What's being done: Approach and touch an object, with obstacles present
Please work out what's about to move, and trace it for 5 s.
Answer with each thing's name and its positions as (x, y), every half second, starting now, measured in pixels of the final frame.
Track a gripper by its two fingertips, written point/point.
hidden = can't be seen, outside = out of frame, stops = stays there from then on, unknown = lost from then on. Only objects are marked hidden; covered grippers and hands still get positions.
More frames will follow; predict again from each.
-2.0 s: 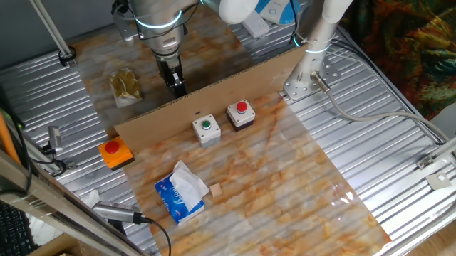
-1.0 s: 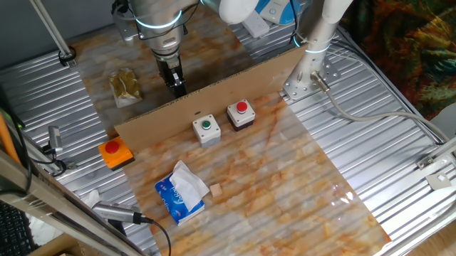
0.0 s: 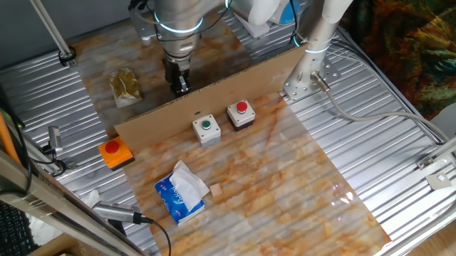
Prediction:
gripper: (179, 101)/(173, 88) (175, 95)/(175, 95) (175, 95)/(175, 95) (176, 94)/(176, 94) (175, 90)/(175, 90) (176, 88)/(176, 88) (175, 88)/(175, 88) (170, 86)/(170, 86) (165, 78)/(165, 78) (161, 78)/(161, 78) (157, 86)/(157, 86)

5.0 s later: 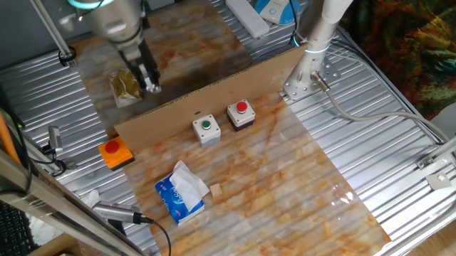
gripper: (157, 86)/(157, 86) (159, 105)/(159, 105) (160, 112)/(160, 112) (161, 115)/(161, 115) stops

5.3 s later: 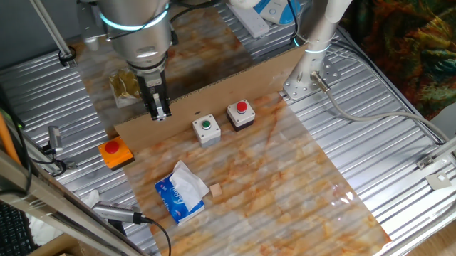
gripper: (160, 117)/(160, 117) (160, 117)/(160, 117) (159, 115)/(159, 115) (155, 102)/(155, 102) stops

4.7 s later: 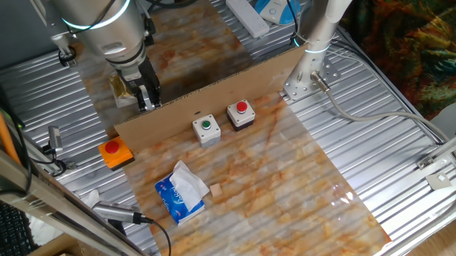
gripper: (157, 102)/(157, 102) (157, 102)/(157, 102) (157, 102)/(157, 102) (156, 106)/(156, 106) (152, 111)/(152, 111) (147, 120)/(147, 120) (146, 129)/(146, 129) (145, 135)/(145, 135) stops

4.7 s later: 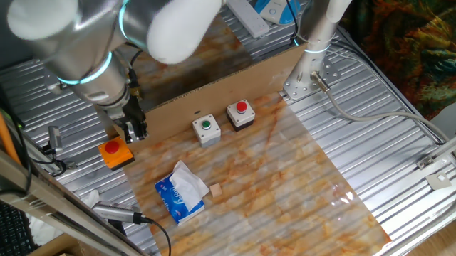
gripper: (146, 134)/(146, 134) (145, 135)/(145, 135) (146, 135)/(146, 135) (146, 136)/(146, 136) (146, 136)/(146, 136) (145, 135)/(145, 135) (145, 134)/(145, 134) (146, 135)/(146, 135) (153, 138)/(153, 138) (166, 143)/(166, 143) (175, 147)/(175, 147)

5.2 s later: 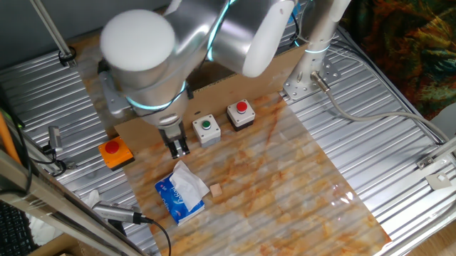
gripper: (179, 146)/(179, 146) (186, 151)/(186, 151) (191, 156)/(191, 156) (193, 156)/(193, 156) (193, 156)/(193, 156) (194, 156)/(194, 156) (194, 156)/(194, 156) (194, 156)/(194, 156) (194, 156)/(194, 156) (195, 155)/(195, 155) (193, 162)/(193, 162)

